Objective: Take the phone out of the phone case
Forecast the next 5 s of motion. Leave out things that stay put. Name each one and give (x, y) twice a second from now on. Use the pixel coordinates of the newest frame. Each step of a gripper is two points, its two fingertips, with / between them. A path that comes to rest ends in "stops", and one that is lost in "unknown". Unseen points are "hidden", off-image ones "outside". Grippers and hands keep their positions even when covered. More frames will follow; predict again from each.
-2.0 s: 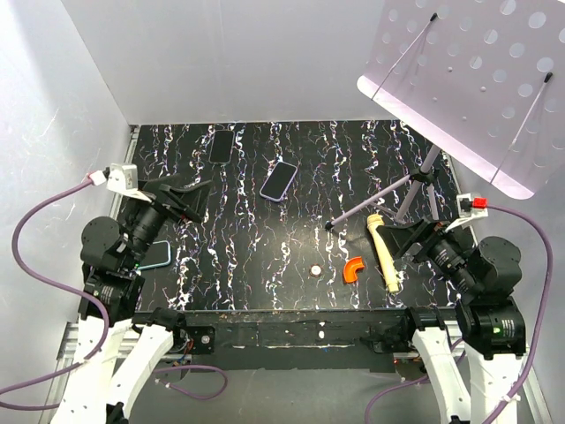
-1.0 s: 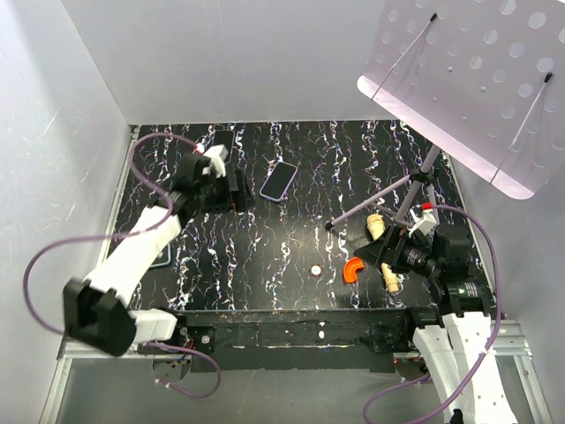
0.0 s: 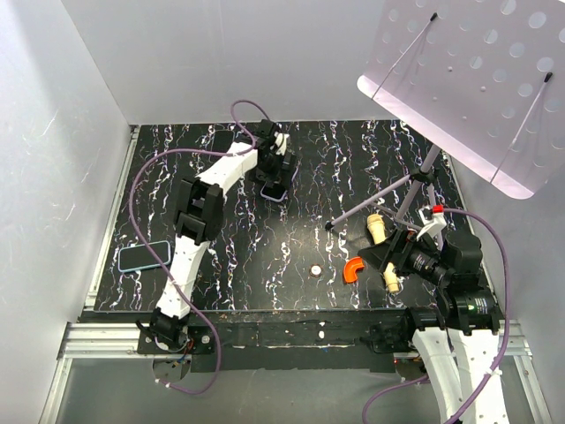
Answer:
teal-edged black-screen phone: (279, 181) (285, 182) (285, 183) (285, 183) (286, 184) (284, 187) (274, 203) (260, 225) (247, 243) stops
lavender phone case: (279, 181) (285, 182) (285, 183) (285, 183) (286, 184) (284, 187) (274, 203) (260, 225) (247, 243) stops
robot's left gripper: (265, 186)/(290, 191) (276, 190)/(289, 196) (240, 229)/(267, 239) (261, 172)/(287, 178) (274, 178)/(299, 184) (279, 179)/(295, 186) (263, 200)/(282, 208) (250, 225)/(271, 229) (239, 235)/(259, 241) stops
robot's right gripper: (360, 250)/(379, 251) (361, 249)/(380, 252) (360, 250)/(377, 254) (364, 249)/(383, 252) (365, 248)/(383, 251) (365, 247)/(383, 252) (364, 247)/(380, 252) (339, 250)/(353, 258) (286, 236)/(301, 241) (261, 213)/(278, 217) (246, 232)/(255, 234)

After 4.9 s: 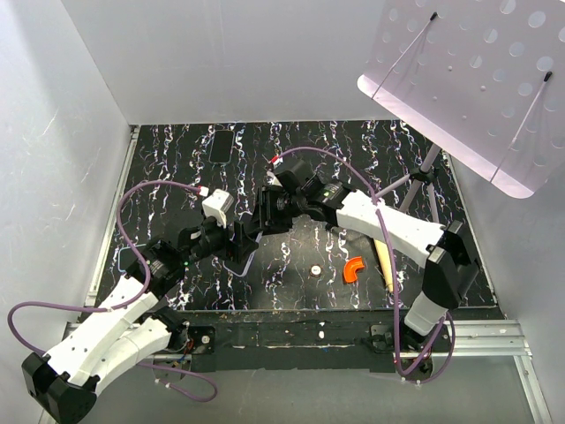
teal-edged black-screen phone: (244, 245) (251, 247) (306, 212) (312, 202) (314, 201) (316, 199) (321, 193) (321, 184) (322, 175) (324, 169) (324, 180)
lavender phone case: (244, 245) (251, 247) (306, 212) (312, 202) (314, 201) (316, 199) (321, 193) (321, 184) (322, 175) (324, 169) (324, 180)
robot's left gripper: (237, 234)/(257, 243) (236, 234)/(262, 245) (246, 228)/(266, 231) (277, 217)/(283, 214) (282, 208)/(283, 207) (286, 207)/(286, 206) (291, 203)/(290, 202) (291, 198)/(290, 198) (293, 180)/(292, 180) (292, 176)/(290, 175) (291, 204)/(288, 198)
robot's right gripper: (247, 231)/(257, 232) (256, 236)/(258, 236) (316, 206)/(317, 206) (324, 195)/(324, 196) (325, 194)/(325, 195) (326, 194)/(326, 195) (332, 189)/(331, 189) (334, 183)/(333, 184) (336, 167)/(335, 168) (337, 162)/(335, 163) (339, 181)/(338, 181)

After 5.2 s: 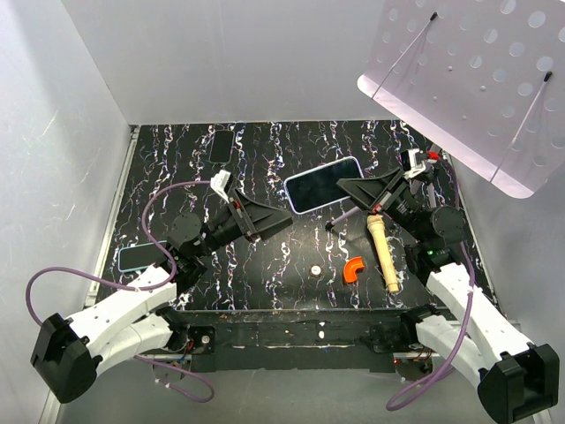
teal-edged black-screen phone: (324, 185) (322, 185) (320, 188) (322, 188) (324, 186) (324, 187) (322, 191) (312, 200) (309, 210) (310, 219) (310, 220)
lavender phone case: (324, 185) (322, 185) (320, 188) (322, 188) (324, 186) (324, 187) (321, 191) (312, 200) (309, 210) (310, 219) (310, 220)
robot's left gripper: (292, 220)/(291, 213) (299, 221)/(301, 220) (304, 218)/(305, 216) (310, 219)/(310, 219) (311, 217)/(311, 220) (312, 216)/(311, 220) (311, 215)/(311, 218) (289, 245)/(293, 258) (273, 228)/(278, 240) (279, 234)/(286, 237) (275, 229)/(282, 232)
robot's right gripper: (338, 179)/(338, 180) (335, 180)/(334, 180) (333, 182)/(333, 183) (334, 183)/(334, 184) (338, 180)/(336, 181) (338, 180)/(336, 182) (338, 177)/(336, 179) (325, 188)/(324, 189) (317, 203)/(317, 204) (318, 209)/(318, 209) (319, 209)/(319, 209)

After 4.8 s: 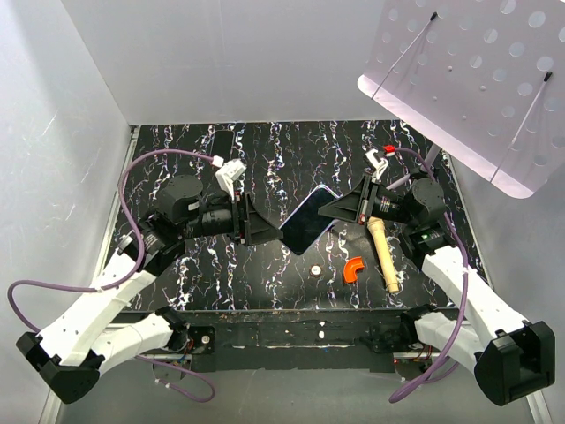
teal-edged black-screen phone: (310, 220) (311, 221) (312, 223) (312, 223) (300, 203) (292, 181) (292, 175) (289, 177) (286, 196) (260, 192) (273, 183)
lavender phone case: (310, 220) (311, 221) (312, 222) (312, 222) (300, 202) (292, 181) (292, 175) (291, 172) (309, 174) (309, 222) (328, 235)
robot's left gripper: (276, 230)/(283, 233) (279, 231)/(285, 233) (292, 240)/(295, 241) (299, 245)/(300, 246) (289, 221)/(290, 221) (289, 201)/(289, 199) (291, 197)/(291, 196) (290, 198)/(290, 197) (281, 215)/(282, 214) (258, 211)/(260, 211) (273, 197)/(274, 196)
robot's right gripper: (318, 209)/(318, 209) (319, 209)/(319, 210) (319, 211)/(319, 211) (320, 214)/(319, 213) (322, 205)/(323, 207) (307, 212)/(307, 214) (301, 205)/(300, 207) (294, 198)/(294, 198) (314, 199)/(314, 199) (319, 245)/(319, 245) (335, 258)/(335, 258)

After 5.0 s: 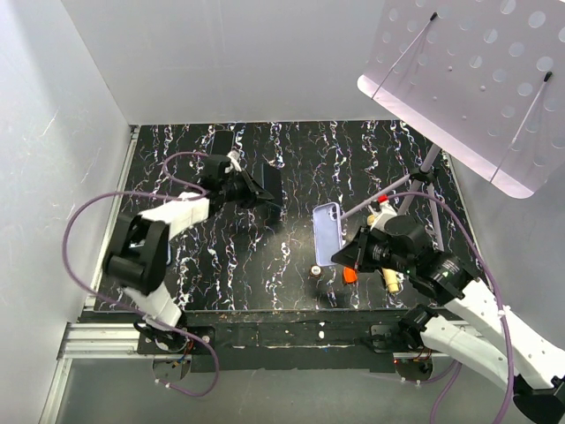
teal-edged black-screen phone: (272, 185) (282, 165) (279, 157) (276, 157) (274, 157) (272, 160) stops
lavender phone case: (328, 235) (331, 237) (335, 239) (335, 239) (336, 239) (334, 241) (331, 243) (289, 219) (267, 212) stops
robot's left gripper: (271, 198)/(273, 197) (278, 175)/(280, 174) (276, 169)/(278, 168) (272, 170)/(273, 169) (269, 171)/(271, 170) (262, 177)/(268, 170) (247, 178)/(262, 166) (220, 202)/(238, 188) (214, 230)/(232, 218) stops
robot's right gripper: (334, 257)/(334, 257) (337, 260)/(337, 260) (340, 263)/(340, 263) (341, 264)/(341, 264) (342, 263)/(342, 263) (341, 264)/(341, 264) (338, 265)/(338, 265) (296, 239)/(296, 239) (273, 226)/(273, 226) (274, 223)/(275, 224) (275, 224)/(282, 227)

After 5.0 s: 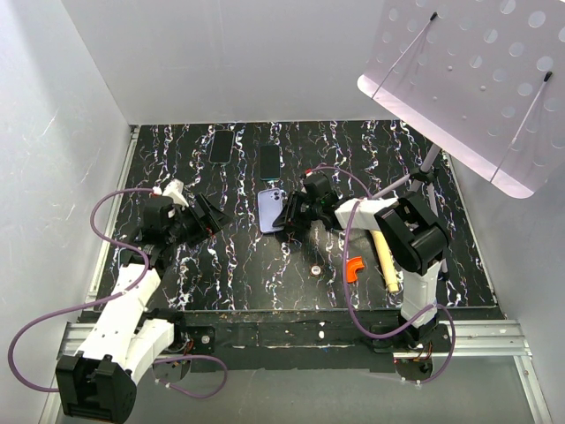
black phone in dark case: (222, 147) (222, 147) (222, 147) (222, 147) (221, 151) (219, 174) (217, 191) (216, 205) (226, 223) (252, 237) (264, 245)
robot's left gripper: (213, 230)/(231, 218) (208, 209)/(232, 195) (207, 182)/(234, 178) (206, 164)/(231, 164) (211, 158)/(229, 158) (204, 196)/(228, 196) (207, 186)/(231, 186) (207, 203)/(227, 202) (208, 209)/(232, 208) (245, 231)/(266, 242) (258, 233)/(277, 247)
robot's right gripper: (275, 224)/(281, 227) (285, 216)/(306, 218) (322, 247)/(342, 243) (348, 255)/(366, 255) (352, 256)/(370, 257) (348, 249)/(364, 250) (355, 252)/(370, 252) (344, 248)/(362, 250) (310, 234)/(333, 238) (272, 215)/(288, 219) (273, 227)/(281, 229)

